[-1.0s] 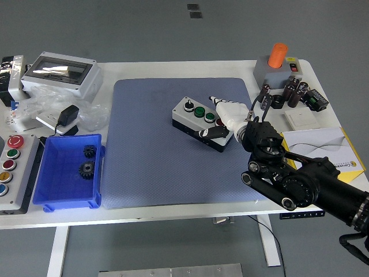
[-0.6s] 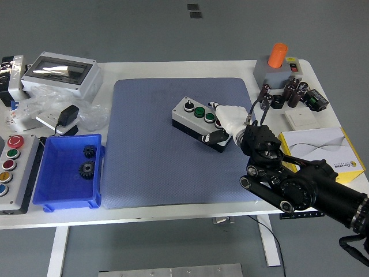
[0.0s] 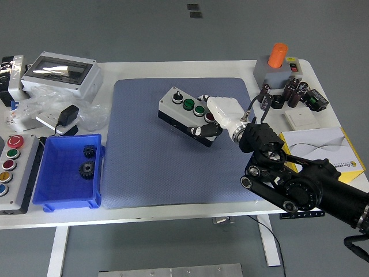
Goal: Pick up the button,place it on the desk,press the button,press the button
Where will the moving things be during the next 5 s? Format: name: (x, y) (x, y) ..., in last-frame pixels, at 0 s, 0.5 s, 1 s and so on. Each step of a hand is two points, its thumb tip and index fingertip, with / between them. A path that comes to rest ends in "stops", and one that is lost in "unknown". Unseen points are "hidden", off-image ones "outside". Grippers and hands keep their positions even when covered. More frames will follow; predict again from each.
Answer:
grey four-button control box: (190, 117) (167, 130) (174, 140) (176, 144) (178, 146) stops
white five-fingered robot hand: (189, 130)/(198, 99) (172, 146)/(168, 111) (179, 155)/(172, 122) (181, 158)/(174, 125) (189, 156)/(174, 125) (190, 156)/(173, 122) (192, 158)/(177, 122) (200, 149)/(187, 110) (211, 133)/(200, 94) (199, 149)/(183, 124) (201, 145)/(185, 134)

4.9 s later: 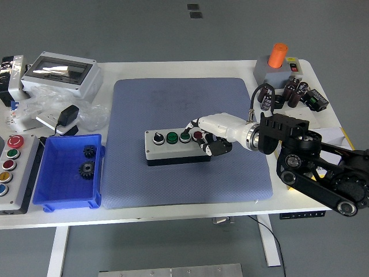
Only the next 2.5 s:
white five-fingered robot hand: (201, 145)/(184, 133) (199, 146)/(185, 133) (197, 143)/(181, 126) (191, 143)/(181, 113) (184, 153)/(178, 112) (180, 160)/(175, 116)

